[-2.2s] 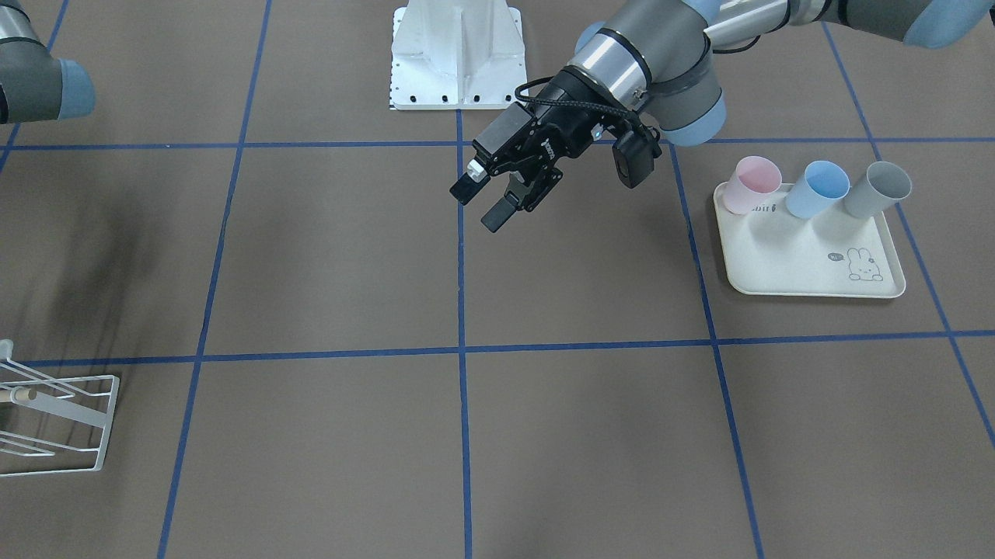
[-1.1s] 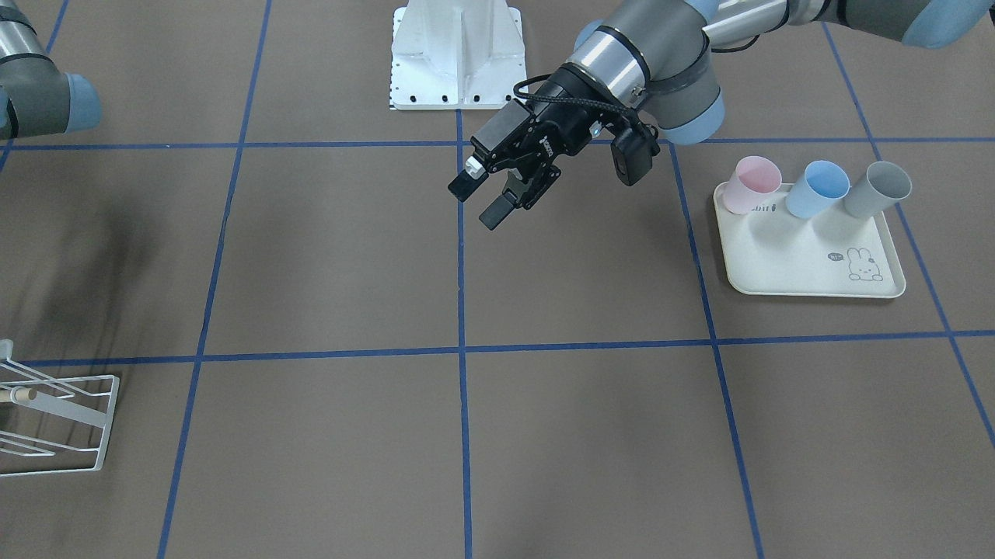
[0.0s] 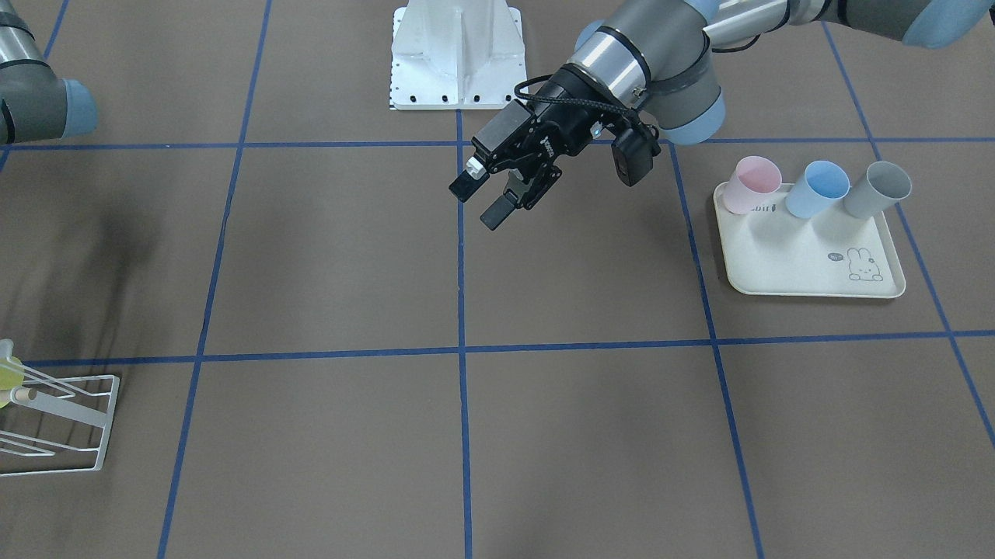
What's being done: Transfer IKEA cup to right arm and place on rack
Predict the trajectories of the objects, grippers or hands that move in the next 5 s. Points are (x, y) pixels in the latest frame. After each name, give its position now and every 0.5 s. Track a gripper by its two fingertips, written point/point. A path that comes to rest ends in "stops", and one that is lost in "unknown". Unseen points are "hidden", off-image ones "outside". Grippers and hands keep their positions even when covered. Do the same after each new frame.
robot's left gripper: (484, 227)/(456, 200) (535, 227)/(502, 194) (692, 208)/(649, 177) (842, 198)/(789, 171) (891, 186)/(836, 164) (969, 194)/(908, 173) (984, 217)/(925, 198) (975, 209)/(920, 190) (971, 200)/(918, 182) (969, 200)/(917, 182) (956, 200)/(905, 181)
robot's right gripper: outside outside outside (70, 220)/(30, 241) (147, 187)/(125, 216) (179, 177)/(159, 210) (189, 176)/(168, 210) stops

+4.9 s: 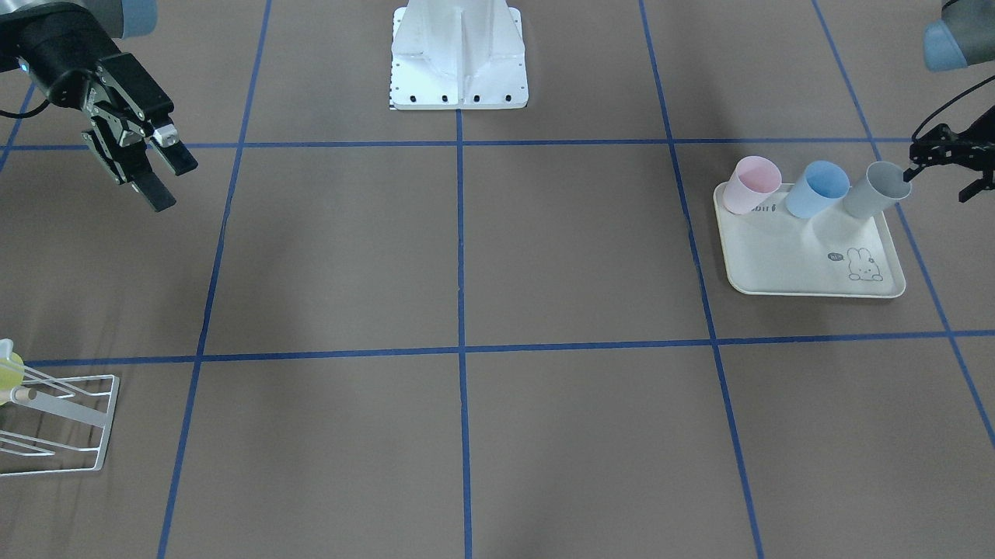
grey cup: (877, 189) (877, 189) (876, 190) (874, 191) (899, 194) (935, 214) (976, 279) (836, 277) (696, 274) (609, 260) (561, 238)
robot's left gripper: (959, 200)/(907, 181) (942, 202)/(893, 181) (930, 203)/(884, 183) (906, 199)/(896, 195) (906, 194)/(905, 194) (990, 216)/(988, 216) outside (939, 309)/(938, 310) (746, 285)/(746, 285) (575, 246)/(575, 246) (542, 237)/(542, 236)
robot's right gripper: (191, 175)/(170, 209) (190, 175)/(169, 209) (188, 176)/(168, 210) (187, 177)/(166, 210) (187, 175)/(166, 208) (186, 174)/(166, 207) (185, 173)/(165, 207) (187, 175)/(167, 209) (194, 175)/(173, 208) (236, 163)/(217, 198) (348, 137)/(333, 174)

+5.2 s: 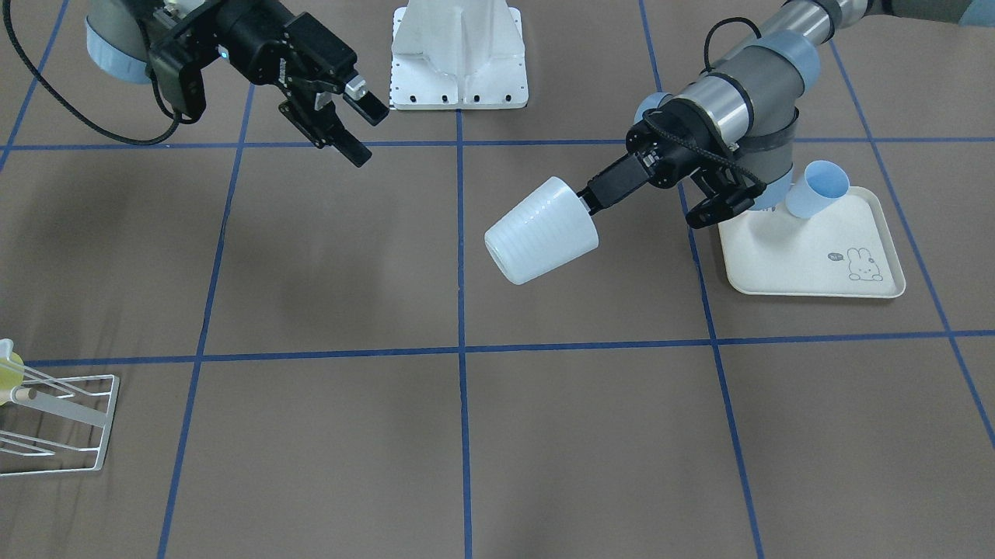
grey cup: (543, 230) (522, 218) (501, 206) (484, 198) (472, 192) (461, 187) (455, 181) (448, 174) (439, 162) (435, 156) (430, 150)
robot's left gripper: (549, 232)/(549, 231) (540, 217)/(541, 217) (499, 201)/(500, 200) (487, 199)/(488, 199) (475, 194)/(476, 193) (467, 185)/(467, 185) (462, 179)/(462, 179) (453, 172)/(454, 172) (447, 163)/(447, 163) (443, 156)/(444, 156) (437, 150)/(437, 150)
robot's right gripper: (384, 125)/(367, 164) (433, 115)/(420, 157) (432, 138)/(419, 176) (431, 143)/(418, 180) (432, 149)/(419, 185) stops

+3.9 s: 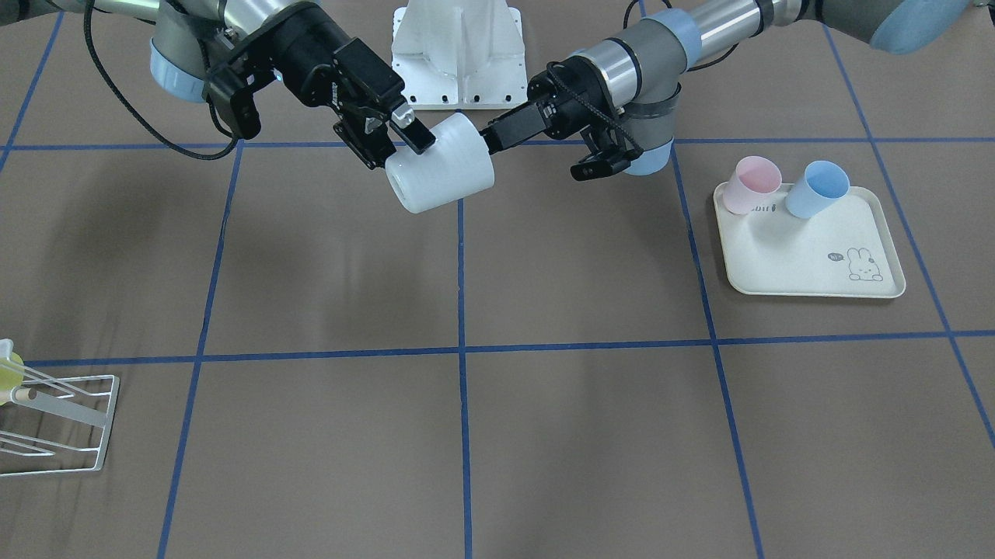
grey cup: (440, 163) (435, 157) (431, 151) (426, 145) (415, 146) (402, 147) (342, 192) (205, 306) (77, 413) (2, 472) hidden
robot's left gripper: (447, 164)/(448, 164) (444, 158)/(445, 157) (438, 151)/(438, 151) (433, 145)/(434, 145) (427, 139)/(428, 138) (427, 141)/(444, 134) (434, 140)/(458, 124) (457, 163)/(478, 127) (496, 226)/(490, 187) (546, 269)/(512, 239) (560, 272)/(521, 245)
robot's right gripper: (431, 152)/(417, 187) (431, 152)/(417, 187) (430, 154)/(417, 188) (430, 155)/(417, 189) (433, 168)/(423, 192) (425, 170)/(416, 194) (352, 205)/(350, 230) (208, 332)/(202, 347) (53, 461)/(21, 458) outside outside

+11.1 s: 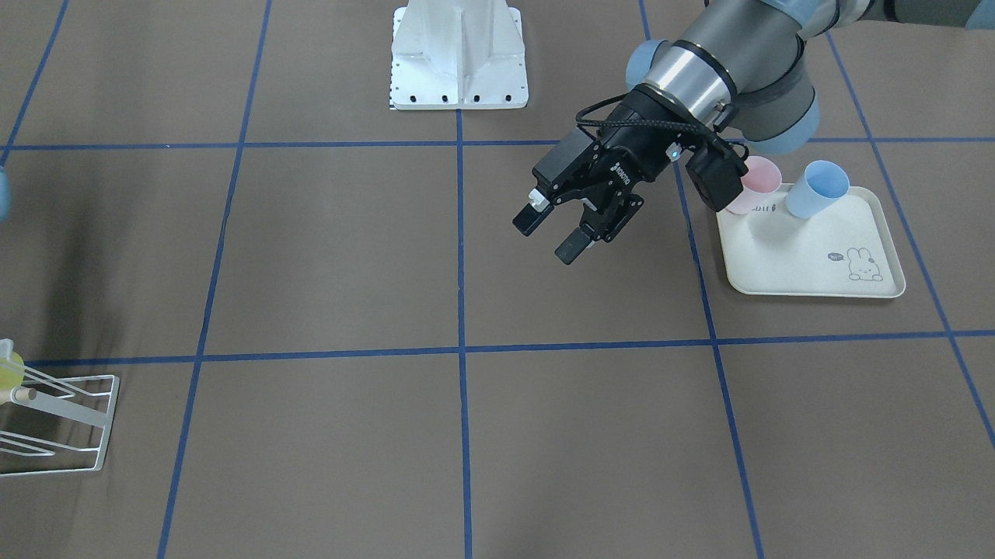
blue cup: (816, 189) hidden hidden (816, 189) (816, 189) (816, 189) (816, 189) (816, 189) (816, 189) (841, 192) (869, 195)
robot's left gripper: (561, 263)/(522, 235) (645, 287)/(596, 262) (817, 275)/(766, 251) (909, 234)/(854, 215) (913, 209)/(861, 194) (889, 205)/(840, 191) (873, 203)/(825, 190) (873, 198)/(826, 185) (859, 199)/(822, 189) (841, 199)/(835, 197) (884, 193)/(883, 192)
robot's right gripper: outside outside (58, 283)/(28, 307) (180, 238)/(151, 266) (200, 231)/(171, 260) (200, 224)/(171, 255) (197, 220)/(168, 252) (195, 217)/(167, 249) (196, 214)/(167, 247) stops

